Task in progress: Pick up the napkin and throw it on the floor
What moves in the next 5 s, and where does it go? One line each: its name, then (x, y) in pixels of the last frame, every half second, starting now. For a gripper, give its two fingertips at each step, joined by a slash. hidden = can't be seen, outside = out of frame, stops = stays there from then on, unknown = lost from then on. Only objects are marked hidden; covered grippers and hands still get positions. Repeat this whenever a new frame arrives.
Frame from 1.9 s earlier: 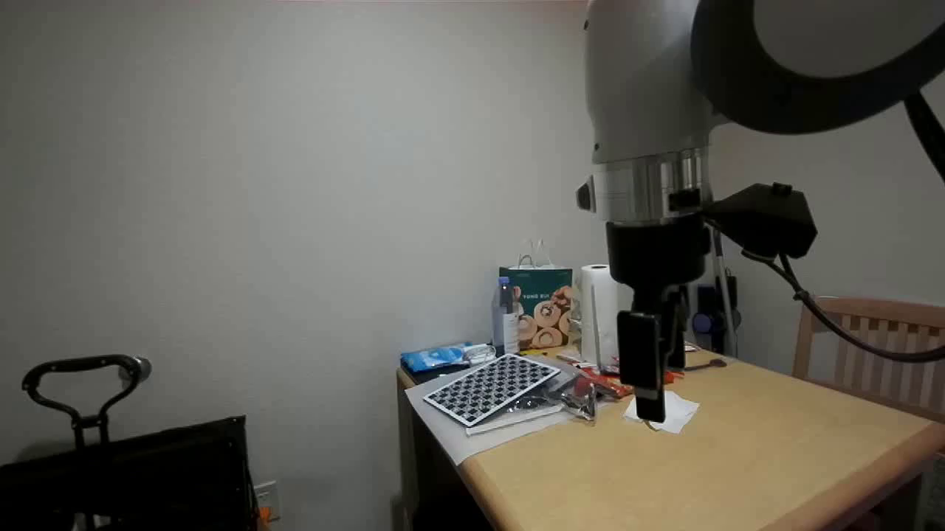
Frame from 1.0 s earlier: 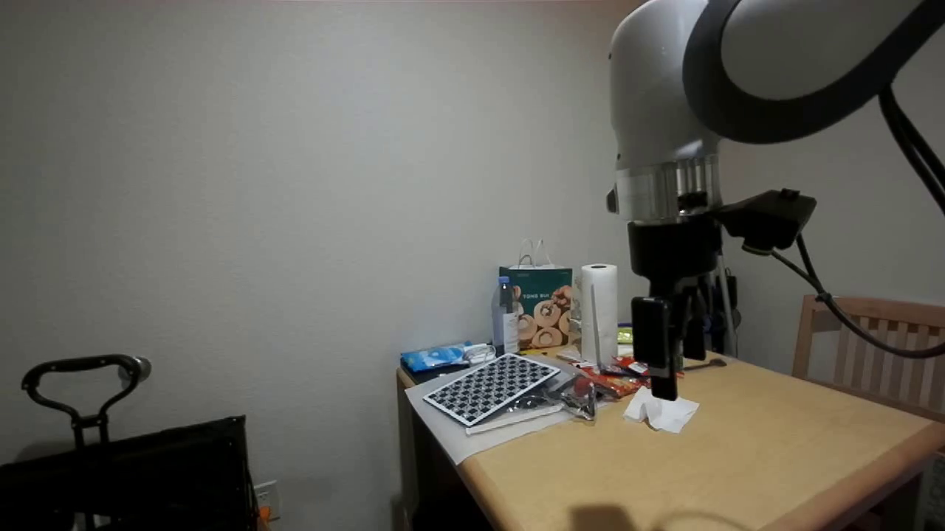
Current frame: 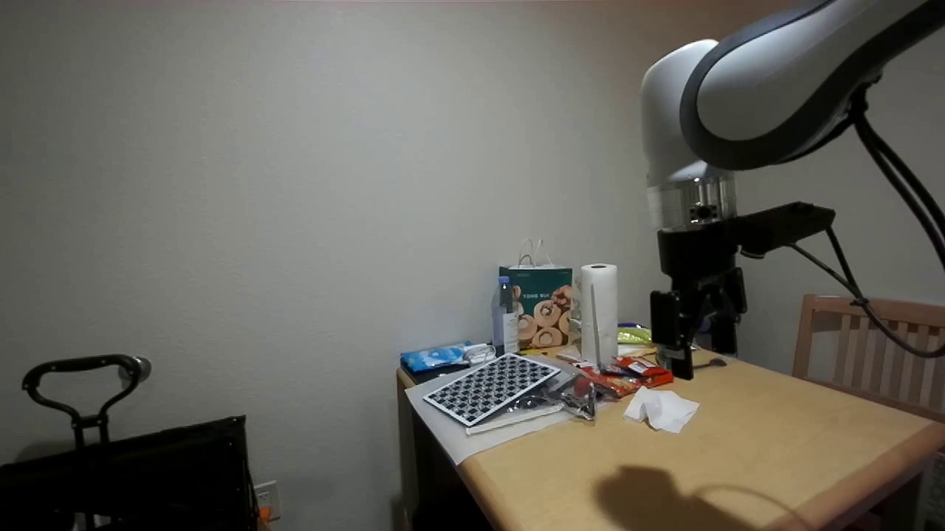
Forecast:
gripper: (726, 353)/(685, 378) (715, 352)/(670, 367) (710, 353)/(665, 368) (695, 368)/(652, 377) (692, 366)/(648, 375) (686, 381)/(640, 385) (693, 400)/(647, 401) (689, 400)/(643, 402) (681, 389)/(637, 390) (681, 391)/(638, 392) (681, 410)/(643, 411)

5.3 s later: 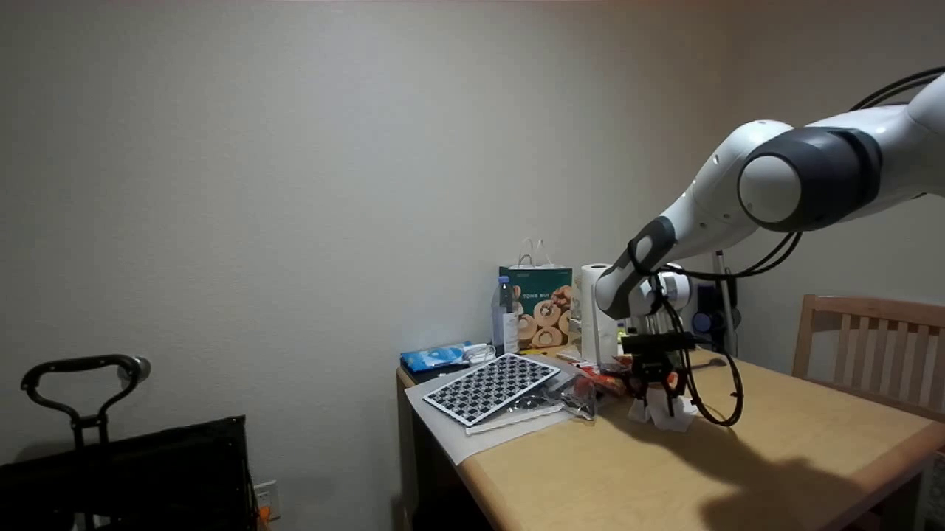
white paper napkin: (663, 409) (655, 406) (624, 394) (583, 388) (550, 406) (517, 426) (490, 449) (473, 464) (453, 484) (434, 501) hidden
gripper: (672, 416)/(649, 416) (652, 413)/(650, 413) (625, 393)/(624, 393) (597, 378)/(597, 378) (597, 378)/(596, 379) (532, 421)/(531, 421) (518, 432)/(517, 432) (486, 457)/(486, 458) (456, 494)/(456, 495) (450, 490)/(449, 491) (461, 481)/(446, 493)

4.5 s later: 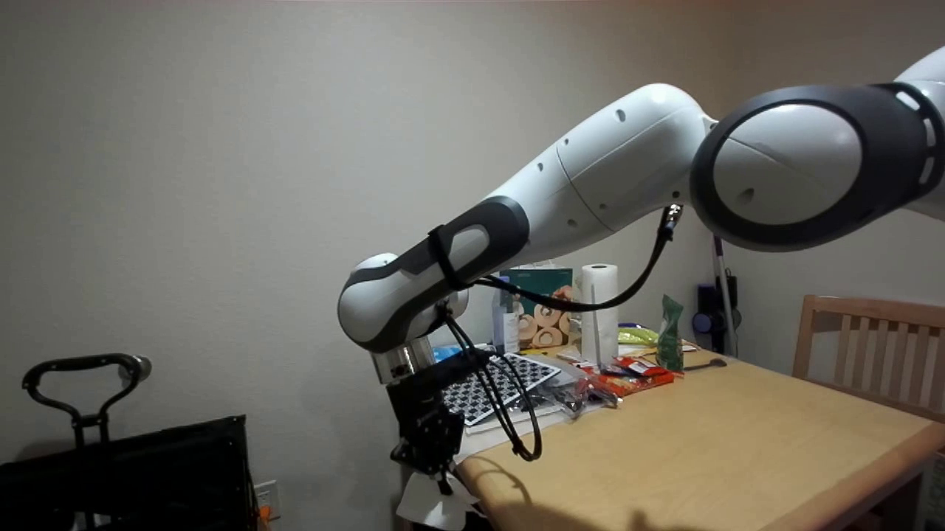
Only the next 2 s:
gripper: (450, 491)/(449, 492) (460, 482)/(447, 493) (469, 468)/(436, 496) (462, 421)/(420, 451) (459, 351)/(413, 377)

